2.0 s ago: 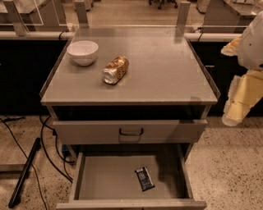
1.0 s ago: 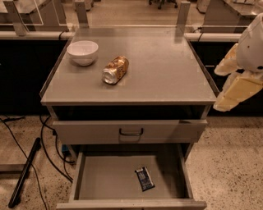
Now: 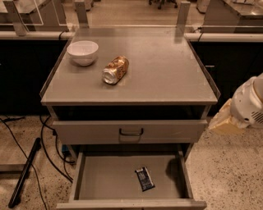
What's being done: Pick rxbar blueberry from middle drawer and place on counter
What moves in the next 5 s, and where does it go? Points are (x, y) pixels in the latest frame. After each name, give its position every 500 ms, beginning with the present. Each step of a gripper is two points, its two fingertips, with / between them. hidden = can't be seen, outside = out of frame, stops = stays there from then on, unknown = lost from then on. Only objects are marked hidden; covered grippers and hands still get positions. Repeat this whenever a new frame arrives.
robot gripper with yellow fingers: (209, 129)/(210, 124) (203, 138)/(204, 133) (197, 147)/(198, 142) (190, 154)/(191, 149) (180, 159)/(181, 155) (180, 163)/(181, 159) (178, 168)/(178, 164) (171, 174)/(171, 171) (164, 180)/(164, 177) (156, 180)/(157, 176) (148, 180)/(149, 176)

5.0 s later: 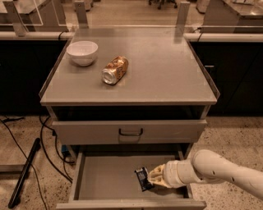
robot gripper with yellow fingers: (148, 180)/(149, 176) (143, 180)/(143, 175) (141, 180)/(141, 175) (140, 183)/(140, 173) (138, 190)/(138, 166) (137, 192)/(136, 163) (136, 192)/(134, 162) (137, 192)/(136, 161) (140, 192)/(137, 161) (141, 191)/(139, 161) (143, 190)/(141, 161)

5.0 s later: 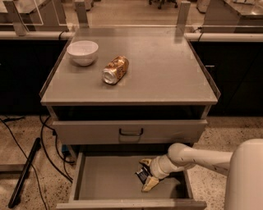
dark blue snack bar: (145, 178) (146, 177) (146, 177) (146, 176) (145, 176) (145, 178) (145, 178) (148, 177) (151, 177) (156, 172) (162, 157)
robot gripper with yellow fingers: (143, 190)/(141, 161) (144, 190)/(142, 162) (145, 189)/(144, 164) (146, 187)/(146, 166) (147, 185)/(147, 168) (147, 186)/(147, 170) (147, 186)/(147, 170) (150, 185)/(150, 169) (154, 184)/(153, 168) (159, 181)/(158, 163) (165, 167)/(163, 148)

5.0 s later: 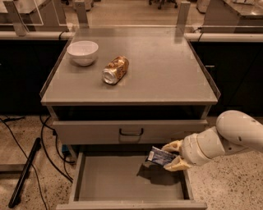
dark blue snack bar: (162, 157) (162, 155) (166, 137) (168, 112) (164, 84) (150, 74) (152, 74) (153, 76) (152, 79) (151, 82) (150, 82)
robot gripper with yellow fingers: (165, 167)/(163, 148) (165, 165)/(163, 146) (170, 147)/(167, 127) (173, 122)/(171, 102) (169, 94)/(167, 74) (156, 82)/(156, 64) (157, 82)/(157, 64) (157, 84)/(157, 68) (156, 87)/(157, 72) (156, 89)/(156, 75) (155, 90)/(156, 75)

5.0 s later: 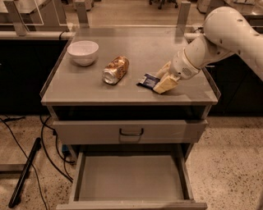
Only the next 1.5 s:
robot gripper with yellow fingers: (155, 90)/(156, 75) (154, 91)/(155, 76) (155, 96)/(158, 68) (156, 102)/(162, 60)

